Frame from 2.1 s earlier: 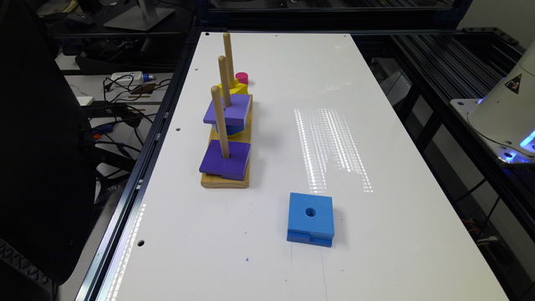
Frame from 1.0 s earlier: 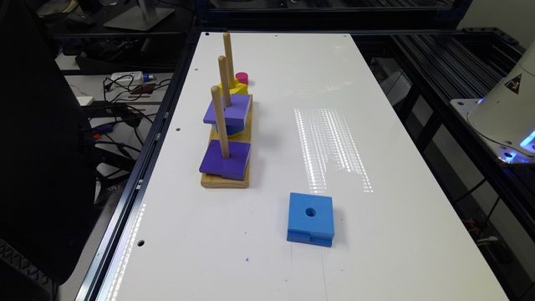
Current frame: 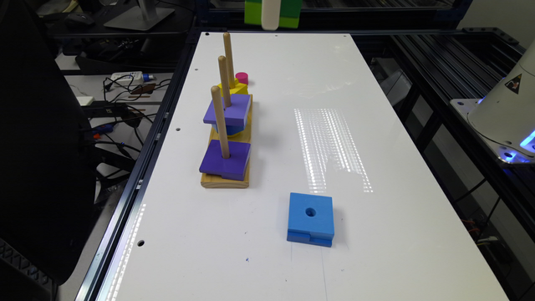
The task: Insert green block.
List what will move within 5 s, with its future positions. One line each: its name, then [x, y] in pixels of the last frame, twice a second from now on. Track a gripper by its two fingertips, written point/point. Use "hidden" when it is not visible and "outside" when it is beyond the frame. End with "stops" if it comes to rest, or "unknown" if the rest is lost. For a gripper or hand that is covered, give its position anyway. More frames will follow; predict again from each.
green block: [273, 6] [258, 33] [246, 59] [238, 73] [237, 78] [237, 78] [237, 78] [237, 78] [236, 76] [235, 73] [232, 72]
robot gripper: [270, 28]/[272, 4] [255, 58]/[259, 30] [242, 84]/[247, 53] [236, 98]/[241, 66] [233, 103]/[238, 70] [234, 103]/[239, 70] [234, 103]/[239, 71] [234, 103]/[239, 70] [233, 101]/[238, 68] [233, 98]/[238, 66] [229, 97]/[235, 65]

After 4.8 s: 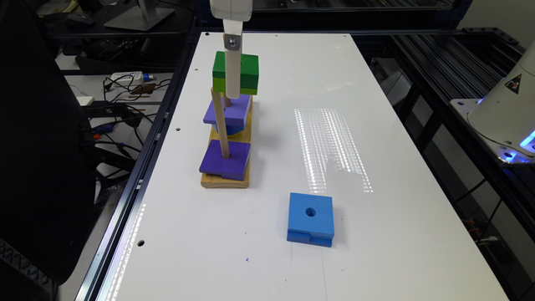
green block: [235, 73] [228, 72] [223, 74] [223, 77] [223, 78] [223, 78] [219, 78] [217, 84] stops
robot gripper: [232, 98]/[237, 65] [225, 97]/[232, 65] [220, 99]/[227, 67] [219, 102]/[227, 69] [219, 103]/[227, 70] [219, 103]/[226, 70] [216, 103]/[223, 71] [214, 108]/[222, 75] stops

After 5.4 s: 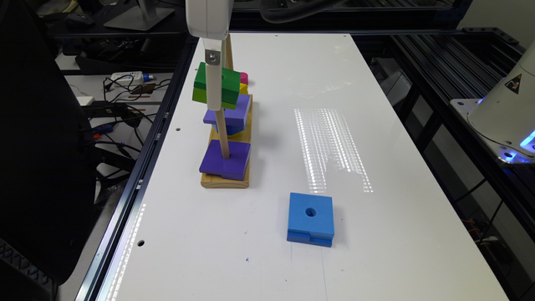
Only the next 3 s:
green block: [217, 85] [217, 88] [216, 90] [216, 93] [217, 102] [218, 112] [218, 112]
robot gripper: [214, 110]/[222, 76] [213, 112]/[221, 79] [213, 114]/[220, 81] [212, 118]/[220, 85] [213, 127]/[221, 92] [215, 137]/[222, 102] [215, 137]/[222, 102]

